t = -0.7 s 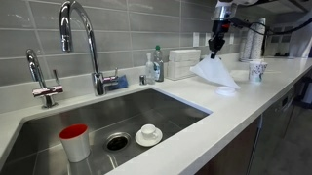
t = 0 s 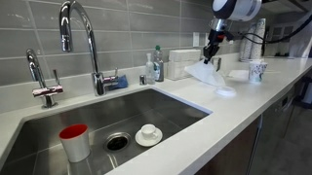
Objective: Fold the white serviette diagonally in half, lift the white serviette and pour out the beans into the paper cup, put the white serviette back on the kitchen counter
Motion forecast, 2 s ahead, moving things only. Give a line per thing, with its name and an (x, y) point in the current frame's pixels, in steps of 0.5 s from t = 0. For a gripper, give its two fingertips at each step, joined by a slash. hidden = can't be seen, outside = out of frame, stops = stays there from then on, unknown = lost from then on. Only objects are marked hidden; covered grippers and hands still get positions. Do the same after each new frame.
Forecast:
white serviette: (205, 73) (206, 72) (207, 79) stops
gripper: (207, 64)/(206, 64) (213, 55)/(207, 57) (234, 42)/(225, 46) (251, 31)/(242, 34) (282, 21)/(269, 23)

